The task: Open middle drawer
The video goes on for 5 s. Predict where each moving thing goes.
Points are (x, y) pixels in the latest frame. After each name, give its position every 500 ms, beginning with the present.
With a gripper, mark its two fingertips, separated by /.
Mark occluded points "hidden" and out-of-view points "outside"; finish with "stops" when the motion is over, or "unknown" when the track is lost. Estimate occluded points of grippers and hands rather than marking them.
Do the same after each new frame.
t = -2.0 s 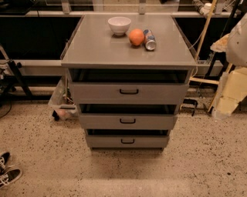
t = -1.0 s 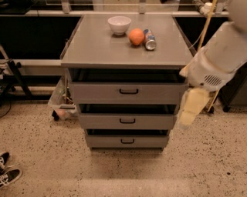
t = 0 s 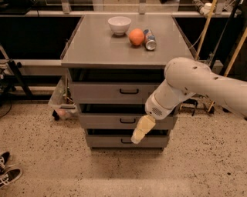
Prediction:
robot gripper: (135, 142)/(148, 103) (131, 141)/(145, 104) (123, 140)/(136, 107) (122, 133)/(133, 103) (129, 133)/(139, 102) (137, 134)/(145, 102) (146, 136)/(149, 102) (148, 135)/(153, 101) (155, 132)/(159, 97) (159, 134)/(162, 97) (154, 139)/(157, 102)

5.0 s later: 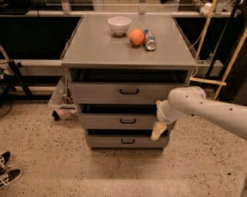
robot gripper: (154, 139)/(157, 102) (142, 149)/(147, 114) (139, 149)/(145, 114) (137, 141)/(142, 110) (138, 134)/(142, 107) (137, 137)/(145, 109) (138, 139)/(147, 110) (138, 133)/(146, 111) (140, 128)/(145, 113) (141, 125)/(145, 114) (140, 125)/(145, 115)

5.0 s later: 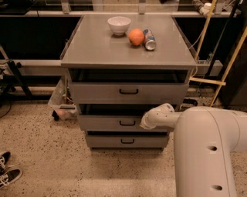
robot gripper: (140, 125)/(145, 115) (140, 125)/(145, 115) (141, 126)/(145, 115) (145, 127)/(148, 117) (145, 128)/(147, 119) (145, 129)/(148, 119) (145, 130)/(148, 120) (146, 131)/(149, 121) (146, 132)/(149, 122) stops

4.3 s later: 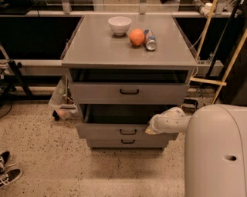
gray drawer with black handle: (128, 123) (128, 124) (128, 124) (128, 124) (128, 125) (128, 125) (128, 126) (128, 127) stops
robot gripper: (146, 132)/(149, 123) (146, 133)/(149, 124) (147, 134)/(150, 124) (147, 135)/(150, 125) (147, 135)/(150, 126) (147, 136)/(150, 127) (147, 139)/(150, 129) (147, 140)/(150, 131) (147, 141)/(150, 132) (148, 142)/(150, 133) (148, 143)/(150, 134)

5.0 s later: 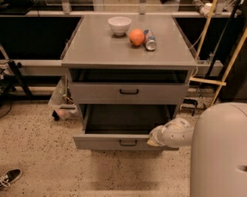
gray drawer with black handle: (128, 129) (128, 129) (128, 130) (128, 130) (128, 130) (128, 131) (128, 131) (128, 132) stops
robot gripper: (148, 143)/(150, 134) (148, 144)/(150, 135) (148, 145)/(151, 136) (148, 146)/(151, 137) (148, 146)/(151, 137) (148, 147)/(151, 138) (149, 148)/(151, 139) (149, 149)/(151, 139) (149, 150)/(151, 141) (149, 152)/(152, 142) (149, 153)/(152, 143)

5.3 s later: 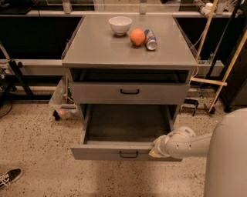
gray drawer with black handle: (129, 134) (128, 135) (128, 135) (128, 136) (128, 137) (128, 138) (128, 138) (128, 139) (129, 140) stops
robot gripper: (149, 154)/(153, 144) (149, 155)/(153, 145) (150, 156)/(154, 145) (150, 157)/(154, 146) (150, 159)/(155, 148) (150, 160)/(155, 149) (150, 162)/(155, 151) (151, 163)/(155, 153) (151, 165)/(156, 154) (151, 167)/(155, 156) (151, 168)/(155, 158)

